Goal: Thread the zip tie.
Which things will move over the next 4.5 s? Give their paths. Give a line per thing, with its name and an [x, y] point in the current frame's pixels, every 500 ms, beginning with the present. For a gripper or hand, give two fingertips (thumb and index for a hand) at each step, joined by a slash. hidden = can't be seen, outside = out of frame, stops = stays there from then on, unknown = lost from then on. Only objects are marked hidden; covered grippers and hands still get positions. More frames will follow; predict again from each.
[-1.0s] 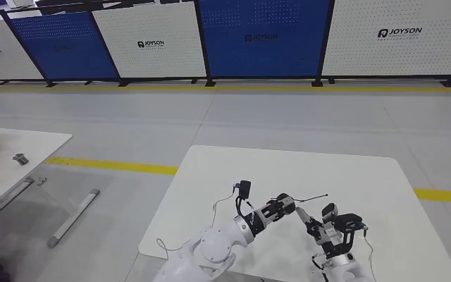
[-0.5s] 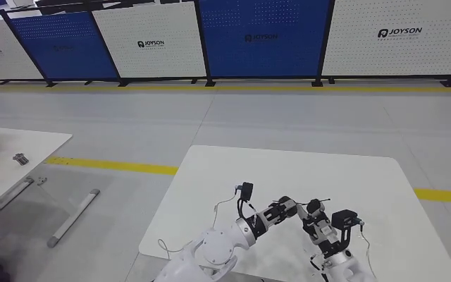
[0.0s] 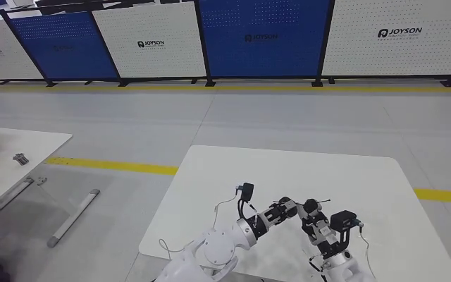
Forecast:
black zip tie: [302, 203] [300, 203] [296, 202] [297, 202] [296, 201] [295, 201] [294, 202] [290, 198] [282, 191] [261, 180]
robot's left gripper: [296, 201]/[296, 201] [295, 201]/[296, 201] [295, 201]/[295, 200] [297, 200]/[297, 200] [299, 198]/[299, 198] [301, 199]/[301, 199] [302, 200]/[302, 200] [295, 195]/[295, 195] [283, 186]/[284, 186] [259, 170]/[259, 170]
robot's right gripper: [295, 204]/[308, 200] [294, 204]/[305, 200] [299, 202]/[300, 202] [297, 203]/[297, 203] [296, 204]/[297, 204] [297, 205]/[297, 204] [297, 205]/[297, 205] [302, 202]/[318, 199] [337, 200]/[356, 202] [337, 200]/[356, 202]

